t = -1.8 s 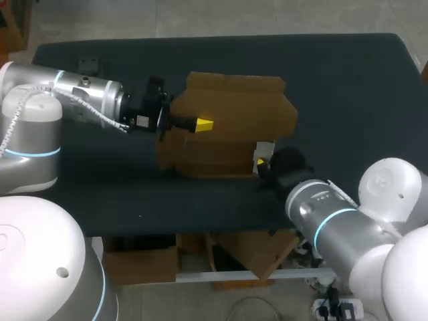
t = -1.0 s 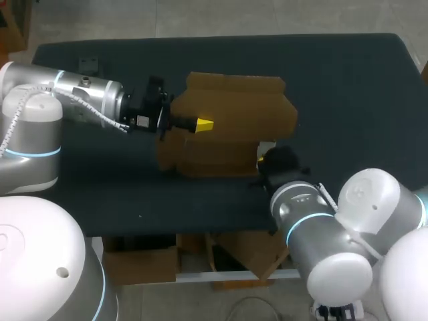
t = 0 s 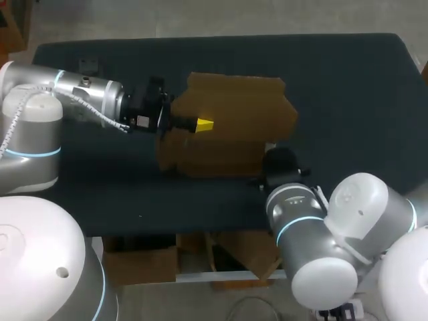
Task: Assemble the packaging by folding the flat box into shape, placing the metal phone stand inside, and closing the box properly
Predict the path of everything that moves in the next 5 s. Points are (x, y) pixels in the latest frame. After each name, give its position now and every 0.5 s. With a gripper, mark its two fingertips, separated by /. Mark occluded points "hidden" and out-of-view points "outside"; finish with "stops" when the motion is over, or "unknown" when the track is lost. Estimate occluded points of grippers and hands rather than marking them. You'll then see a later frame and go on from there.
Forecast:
cardboard mailer box: (228, 127) (229, 135) (234, 140) (240, 137) (250, 138) (259, 139) (268, 139) (279, 135) (285, 122) (294, 109) (304, 98)
left gripper: (213, 125)/(212, 122) (213, 133)/(213, 109) (210, 137)/(213, 104) (205, 136)/(208, 102) (201, 136)/(205, 100) (187, 136)/(191, 101) (174, 136)/(177, 101) (164, 133)/(165, 98) (158, 131)/(159, 96) (153, 131)/(155, 97) (152, 131)/(154, 98)
right gripper: (266, 159)/(269, 161) (269, 159)/(271, 161) (273, 156)/(276, 159) (281, 142)/(283, 146) (291, 138)/(293, 142) (300, 135)/(302, 138) (309, 132)/(311, 134) (314, 129)/(317, 132) (312, 124)/(314, 126) (308, 122)/(310, 125) (309, 121)/(311, 124)

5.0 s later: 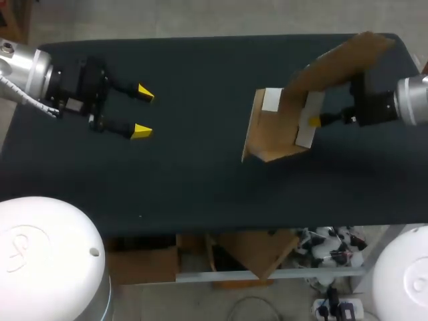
cardboard mailer box: (304, 98) (300, 78) (279, 76) (272, 82) (267, 86) (263, 97) (259, 104) (256, 110) (254, 117) (253, 122) (253, 126)
left gripper: (152, 131)/(154, 98) (150, 131)/(152, 98) (150, 135)/(151, 102) (151, 132)/(152, 101) (152, 131)/(153, 100) (156, 135)/(157, 103) (159, 135)/(161, 103) (163, 135)/(165, 102) stops
right gripper: (309, 121)/(311, 124) (306, 115)/(308, 118) (302, 120)/(306, 122) (306, 131)/(310, 132) (305, 132)/(309, 133) (305, 142)/(310, 143) (303, 147)/(308, 148) (301, 152)/(306, 152) (300, 156)/(305, 156) (301, 158)/(305, 158) (302, 160)/(307, 160)

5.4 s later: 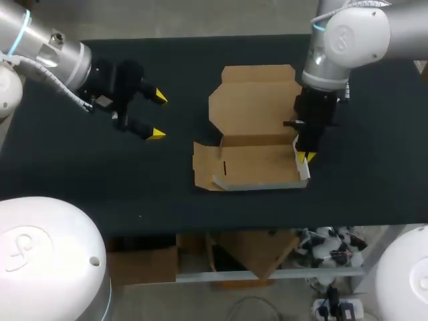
right gripper: (302, 162)/(307, 162) (298, 161)/(303, 161) (296, 162)/(301, 162) (295, 162)/(300, 162) (293, 161)/(299, 161) (291, 161)/(297, 161) (290, 163)/(296, 163) (291, 164)/(297, 164) stops

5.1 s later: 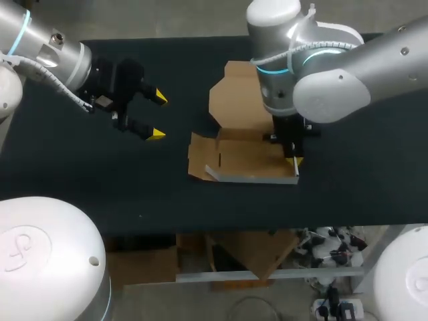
left gripper: (165, 135)/(167, 102) (165, 135)/(167, 102) (165, 135)/(167, 102) (165, 135)/(167, 102) (165, 135)/(167, 102) (165, 135)/(167, 103) (166, 135)/(167, 103) (170, 141)/(162, 114) (179, 153)/(158, 137) (187, 159)/(163, 153) (194, 161)/(173, 162)

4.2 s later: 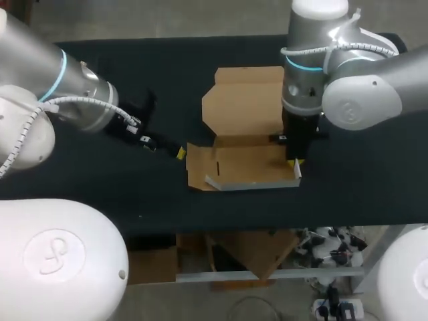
left gripper: (183, 158)/(157, 147) (190, 160)/(167, 157) (197, 162)/(177, 166) (204, 165)/(187, 176) (202, 169)/(198, 171) (212, 163)/(209, 164) (205, 159)/(198, 162) (198, 155)/(187, 159) (191, 150)/(175, 157) (183, 158)/(175, 161) (178, 164)/(176, 165)

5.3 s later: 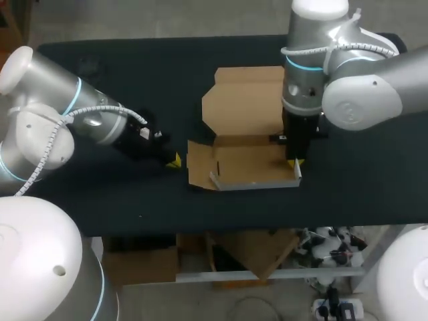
left gripper: (181, 166)/(179, 167) (193, 169)/(191, 171) (202, 168)/(200, 170) (210, 168)/(208, 171) (216, 166)/(214, 171) (218, 164)/(212, 171) (218, 162)/(211, 170) (220, 161)/(212, 169) (222, 159)/(213, 167) (225, 158)/(213, 166) (225, 157)/(213, 165)

